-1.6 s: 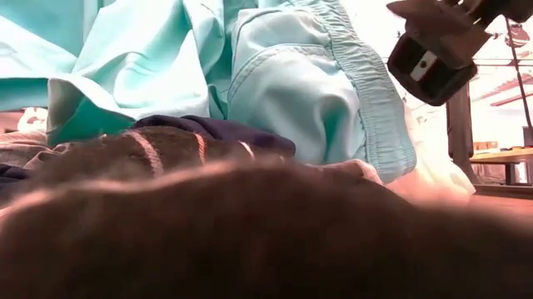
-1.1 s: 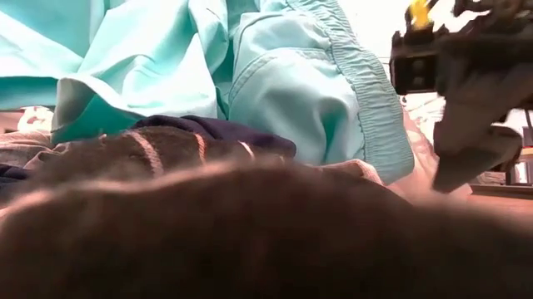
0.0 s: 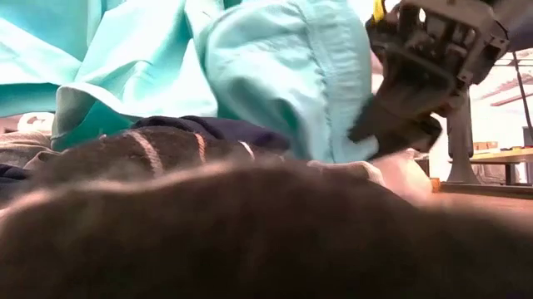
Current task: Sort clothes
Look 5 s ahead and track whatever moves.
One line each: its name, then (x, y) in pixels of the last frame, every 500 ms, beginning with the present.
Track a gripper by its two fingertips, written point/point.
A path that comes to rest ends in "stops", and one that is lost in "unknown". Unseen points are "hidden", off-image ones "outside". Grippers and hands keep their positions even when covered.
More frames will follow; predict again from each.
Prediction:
turquoise garment: (192, 66) (180, 64) (173, 63) (185, 66) (197, 69) (221, 65) (264, 50) (308, 35) (318, 35) (308, 44) (299, 38)
robot's left gripper: outside outside outside outside outside outside outside (235, 1)/outside stops
robot's right gripper: (352, 136)/(353, 157) (314, 102)/(316, 107) outside outside outside outside outside outside outside outside outside

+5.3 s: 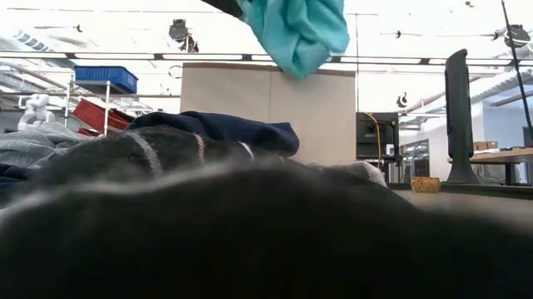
turquoise garment: (296, 21) (273, 54) (289, 61) (305, 68) (321, 75) hidden hidden hidden hidden hidden hidden
beige fabric bin: (268, 125) (268, 125) (268, 125) (268, 125) (268, 125) (268, 125) (267, 125) (271, 123) (277, 122) (283, 120) (279, 125)
robot's left gripper: (241, 16)/(254, 1) (242, 28)/(252, 9) (218, 12)/outside outside outside outside outside outside outside (219, 37)/(213, 22) (212, 89)/(213, 87)
robot's right gripper: outside outside (256, 32)/(256, 32) (269, 69)/(269, 69) (325, 67)/(325, 67) (244, 67)/(244, 67) (254, 152)/(254, 152) (267, 162)/(268, 163) (268, 103)/(269, 108) (312, 20)/(308, 34) outside

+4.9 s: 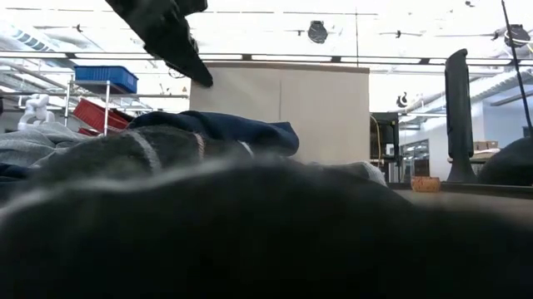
grey garment: (42, 149) (42, 149) (42, 149) (42, 149) (44, 149) (60, 140) (164, 83) (188, 71) (185, 72) (189, 73) (225, 71)
robot's left gripper: (212, 85)/(210, 82) (217, 80)/(216, 71) (193, 58)/(185, 32) (140, 136)/(141, 129) (124, 172)/(121, 176) (150, 129)/(150, 129) outside outside outside outside outside
robot's right gripper: outside (366, 23)/(342, 49) (357, 64)/(330, 91) (359, 75)/(333, 102) (360, 76)/(333, 102) (360, 77)/(333, 102) (356, 72)/(328, 97) (298, 7)/(284, 32) outside outside outside

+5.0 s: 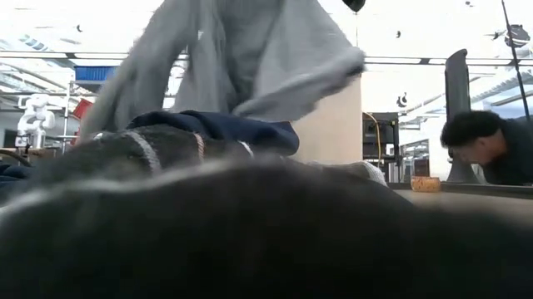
grey garment: (225, 71) (325, 75) (333, 76) (334, 76) (311, 72) (331, 47) (363, 59) (404, 87) (437, 101) (441, 98) (446, 100)
navy garment: (214, 135) (217, 135) (227, 135) stops
robot's left gripper: outside outside (200, 77)/(183, 67) (202, 119)/(178, 118) (196, 89)/(195, 89) outside outside outside outside (319, 109)/(324, 97) (333, 110)/(337, 91)

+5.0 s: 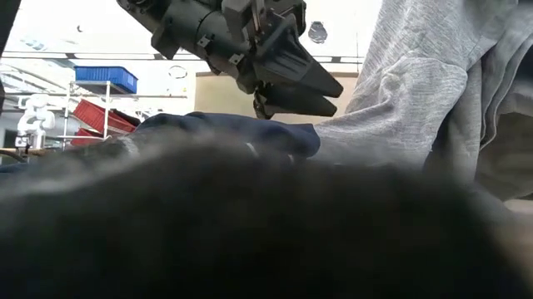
grey garment: (446, 100) (450, 101) (441, 95) (432, 90) (432, 60) (373, 37) (315, 41) (305, 48) (306, 54) (302, 57) (290, 53)
robot's left gripper: (333, 110)/(337, 91) (370, 128)/(378, 108) (391, 116)/(392, 114) (390, 55)/(390, 55) outside outside outside (263, 30)/(263, 30) (260, 93)/(260, 93) (228, 64)/(231, 61) outside

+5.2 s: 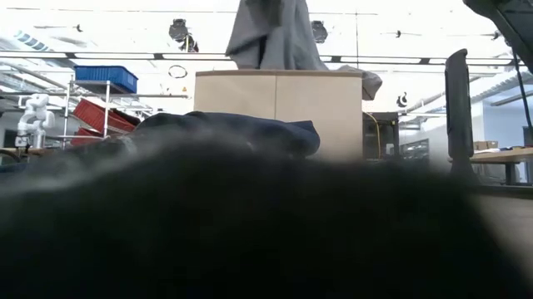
grey garment: (285, 51) (272, 48) (269, 61) (281, 65) hidden hidden hidden hidden hidden hidden hidden
robot's left gripper: outside outside outside outside outside outside outside outside (227, 7)/outside outside outside
robot's right gripper: outside outside (285, 23)/(285, 23) (287, 23)/(287, 23) (289, 99)/(289, 99) (281, 141)/(281, 141) (284, 167)/(284, 167) (287, 121)/(289, 122) (298, 77)/(304, 84) (323, 19)/(325, 34) outside

